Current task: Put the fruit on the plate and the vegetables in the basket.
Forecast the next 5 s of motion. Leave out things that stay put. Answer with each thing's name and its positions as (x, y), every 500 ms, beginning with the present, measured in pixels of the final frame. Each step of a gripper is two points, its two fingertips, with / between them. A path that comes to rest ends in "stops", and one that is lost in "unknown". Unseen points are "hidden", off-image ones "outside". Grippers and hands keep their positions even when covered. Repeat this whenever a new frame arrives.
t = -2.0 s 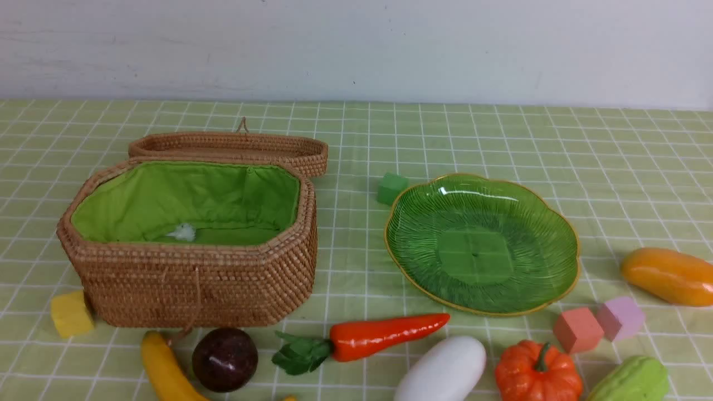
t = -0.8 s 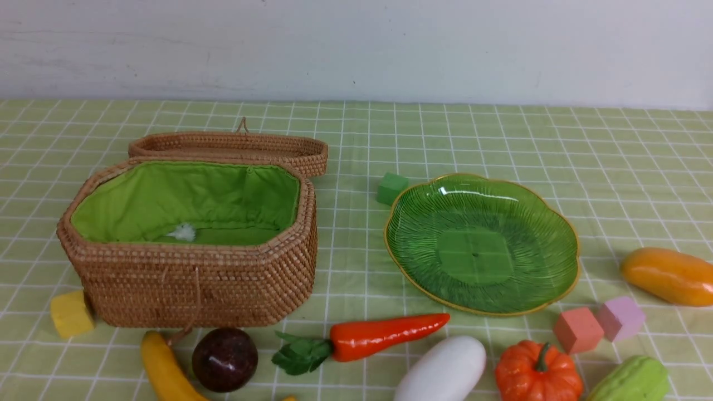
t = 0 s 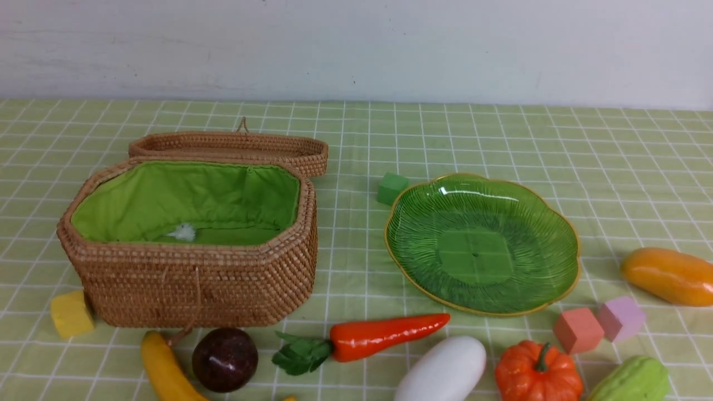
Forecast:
orange mango: (672, 276) (672, 276) (672, 276) (672, 276) (672, 276) (672, 276) (670, 276) (663, 270) (620, 206) (552, 146) (531, 190)
robot's right gripper: outside outside outside outside outside (693, 271)/(706, 239) (687, 278)/(703, 232) (667, 311)/(680, 275) (653, 216)/(681, 189) (489, 208)/(517, 196) (499, 232)/(537, 226)

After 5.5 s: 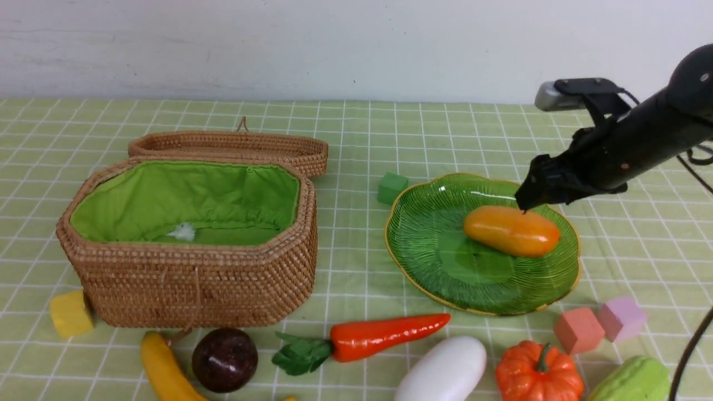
green bitter gourd: (626, 390) (626, 390) (626, 390) (626, 390) (627, 390) (628, 390) (630, 390) (641, 393) (610, 213) (370, 123) (248, 150)
robot's right gripper: (521, 200)/(560, 193) (649, 187)/(711, 192) (629, 368)/outside (639, 351)/outside (631, 365)/outside (625, 358)/(669, 397) (615, 352)/(666, 400) (614, 387)/outside (614, 184)/(655, 204) (316, 67)/(355, 67) (191, 140)/(227, 125)

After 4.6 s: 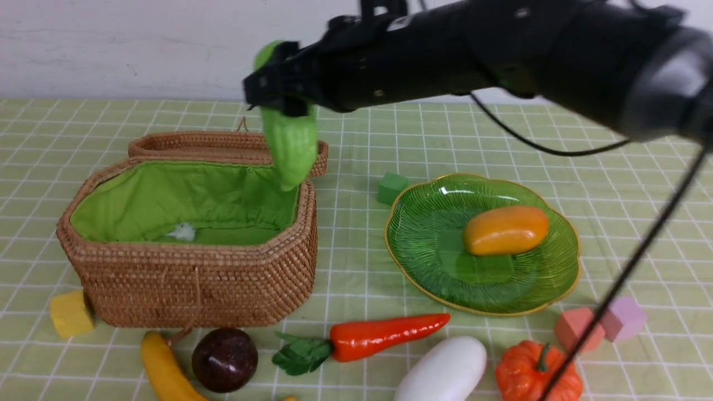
green bitter gourd: (287, 115) (234, 163) hidden hidden hidden hidden hidden hidden hidden hidden hidden
orange pumpkin: (538, 375) (538, 375) (538, 375) (538, 375) (538, 375) (538, 375) (538, 381) (516, 324) (289, 173) (230, 172) (213, 209)
robot's right gripper: (246, 87)/(285, 81) (195, 153)/(234, 134) (293, 155)/(326, 130) (505, 247)/(530, 234) (529, 360)/(554, 345) (515, 360)/(541, 346) (531, 379)/(544, 371) (516, 312)/(521, 309) (296, 134)/(301, 132) (234, 182)/(251, 176) (277, 142)/(317, 129)

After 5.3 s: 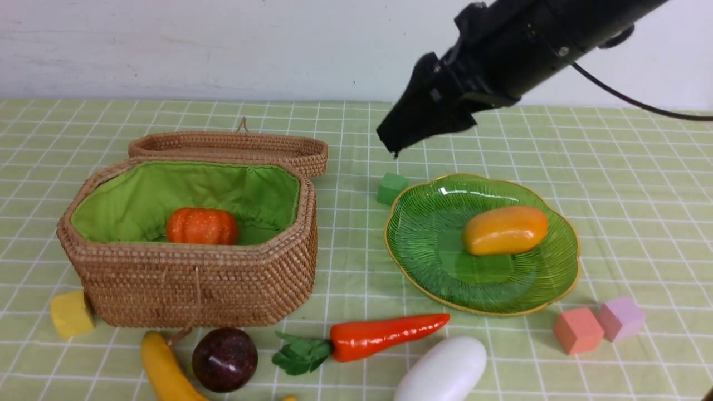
white radish: (440, 376) (440, 376) (440, 376) (432, 371) (437, 374) (413, 272) (339, 161) (243, 157) (213, 214) (203, 239) (204, 239)
robot's right gripper: (385, 141)/(414, 124) (272, 277)/(313, 237) (352, 311)/(388, 262) (435, 368)/(498, 397) (415, 358)/(464, 396) (414, 355)/(467, 370) (268, 71)/(313, 47) (212, 163)/(246, 138) (207, 174)/(248, 142) (384, 59)/(401, 43) (637, 62)/(637, 62)

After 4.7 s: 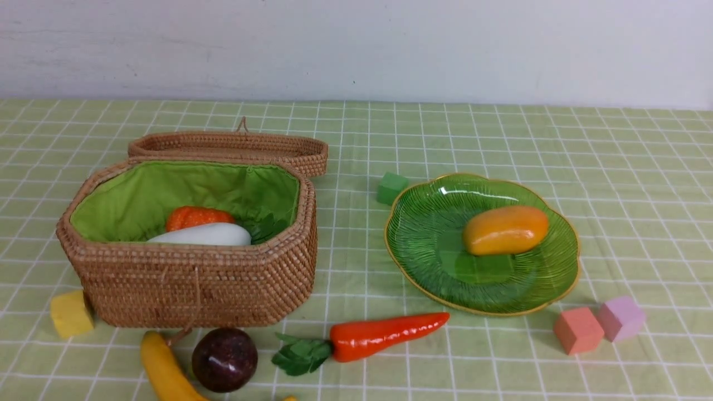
robot's right gripper: outside (678, 240)/(678, 240) outside outside outside outside stops

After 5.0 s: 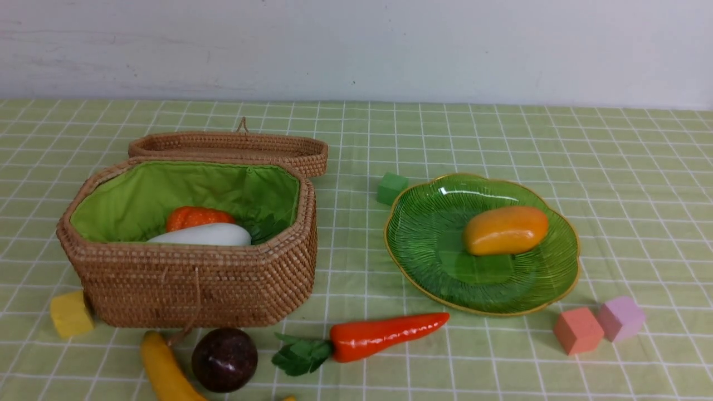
robot's left gripper: outside outside (11, 342)/(47, 331) (62, 366)/(130, 333) (76, 397)/(143, 364) (83, 382)/(144, 348) (109, 367)/(162, 332) (109, 376)/(164, 338) (119, 394)/(173, 356) (130, 374)/(179, 335) (136, 390)/(185, 354)

